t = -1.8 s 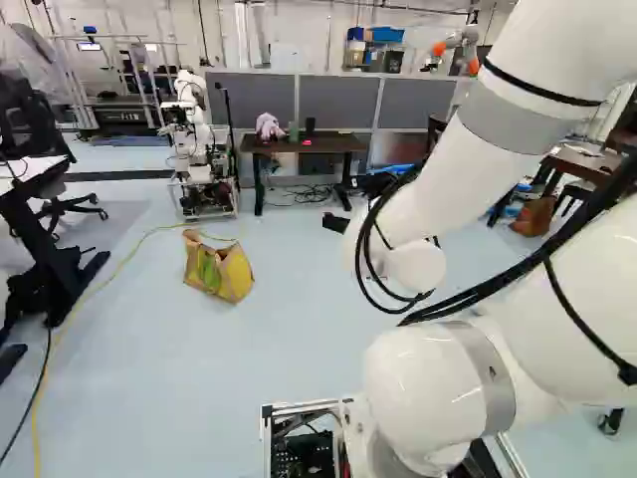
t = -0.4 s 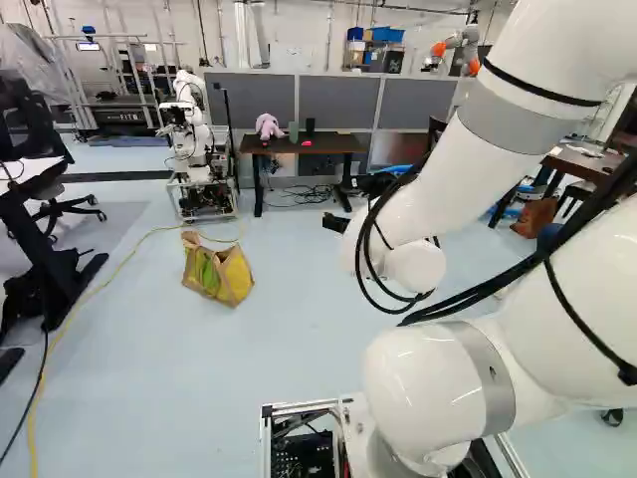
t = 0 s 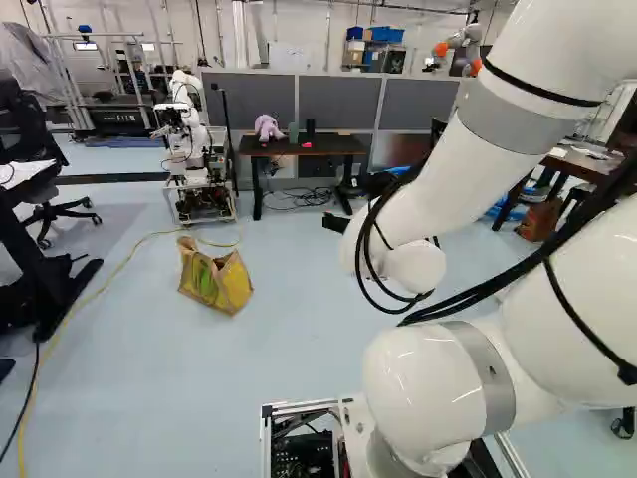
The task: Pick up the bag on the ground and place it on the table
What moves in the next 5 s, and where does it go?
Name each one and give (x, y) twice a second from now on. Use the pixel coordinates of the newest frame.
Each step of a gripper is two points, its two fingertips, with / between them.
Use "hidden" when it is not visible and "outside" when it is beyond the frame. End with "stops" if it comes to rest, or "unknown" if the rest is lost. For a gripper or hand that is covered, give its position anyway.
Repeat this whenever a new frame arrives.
yellow and green burlap tote bag: (215, 278) (225, 283) (240, 289) (265, 295) (289, 302) (310, 315) (315, 324) stops
robot's right gripper: (329, 214)/(373, 213) (329, 214)/(373, 213) (329, 214)/(373, 213) (329, 214)/(373, 213) (329, 214)/(373, 213) (329, 214)/(373, 213) (329, 214)/(373, 213) (329, 212)/(371, 210) (326, 213)/(366, 211) (322, 224)/(360, 222) (317, 239)/(352, 237)

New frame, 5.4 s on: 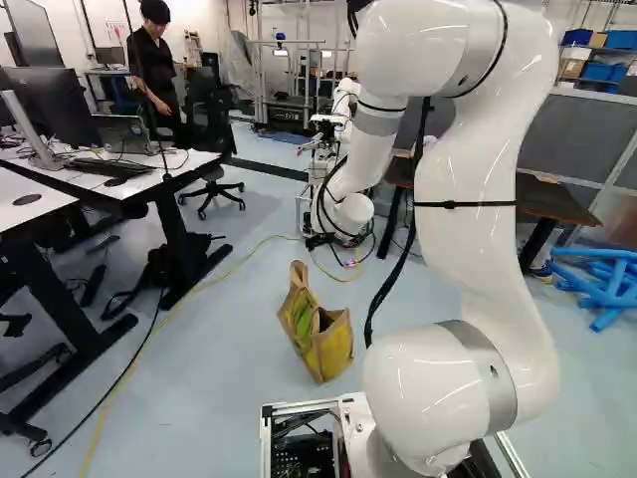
robot's right gripper: (313, 250)/(347, 248) (310, 259)/(344, 258) (306, 265)/(338, 265) (300, 266)/(331, 265) (293, 271)/(323, 269) (292, 280)/(321, 276) (293, 289)/(319, 279) (293, 296)/(318, 283) (294, 301)/(318, 289) (294, 306)/(318, 294) (295, 311)/(319, 299)

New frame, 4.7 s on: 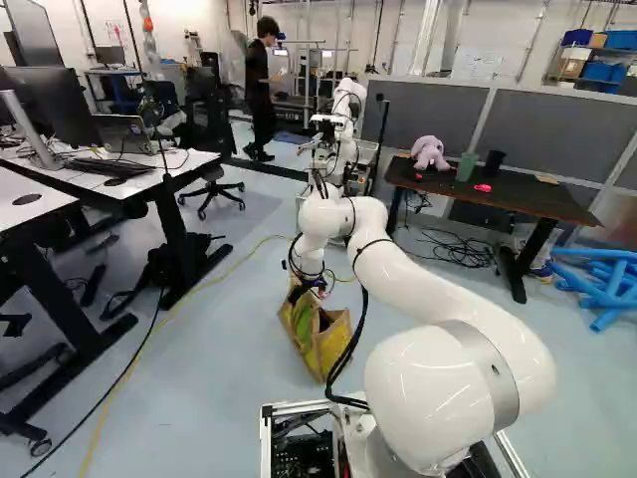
yellow and green burlap tote bag: (316, 327) (316, 327) (314, 328) (314, 329) (314, 327) (312, 323) (312, 320) (313, 318) (317, 316) (324, 320) (329, 321)
robot's right gripper: (295, 308)/(319, 296) (296, 313)/(319, 301) (300, 312)/(314, 305) (307, 310)/(308, 309) (307, 306)/(308, 305) (307, 302)/(308, 302) (307, 298)/(308, 298) (308, 295)/(309, 295) (314, 293)/(315, 293) (320, 297)/(321, 296) (324, 297)/(326, 297)

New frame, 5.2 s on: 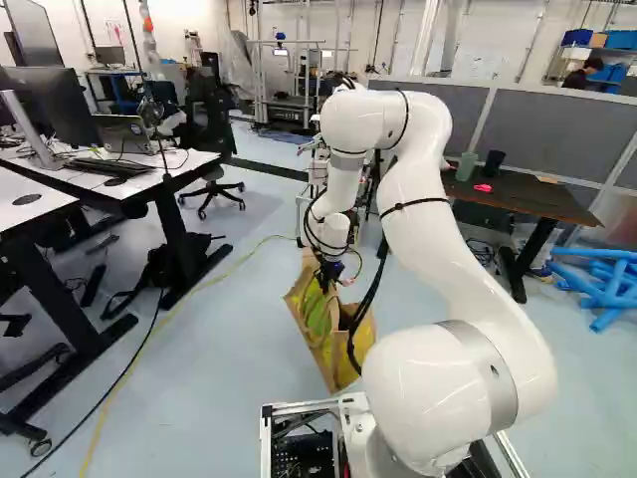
yellow and green burlap tote bag: (330, 321) (331, 318) (333, 314) (335, 310) (337, 306) (340, 297) (345, 285) (352, 277) (357, 271) (361, 266) (363, 260)
robot's right gripper: (325, 295)/(326, 294) (325, 292)/(327, 291) (326, 288)/(327, 288) (326, 284)/(328, 284) (329, 278)/(331, 278) (332, 270)/(334, 270) (338, 258)/(339, 258) (344, 251)/(345, 250) (347, 246)/(348, 246) (348, 242)/(350, 242) (350, 234)/(351, 234)

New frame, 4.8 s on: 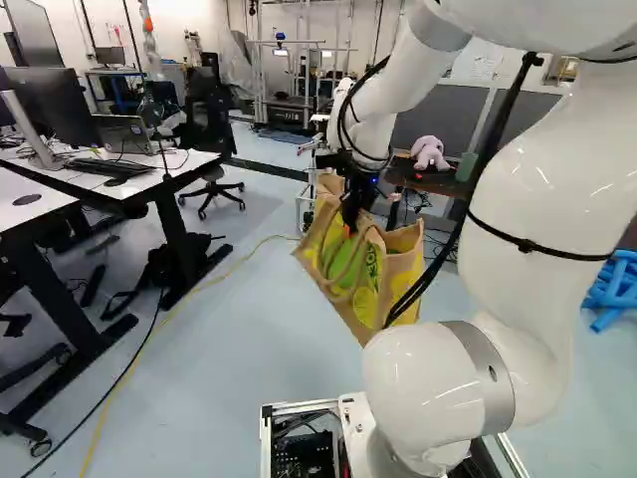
yellow and green burlap tote bag: (362, 264) (365, 255) (370, 246) (374, 237) (379, 227) (382, 217) (383, 210) stops
robot's right gripper: (349, 238)/(351, 237) (351, 230)/(352, 229) (353, 222)/(354, 221) (355, 213)/(356, 213) (357, 203)/(359, 203) (360, 189)/(362, 189) (360, 182)/(362, 182) stops

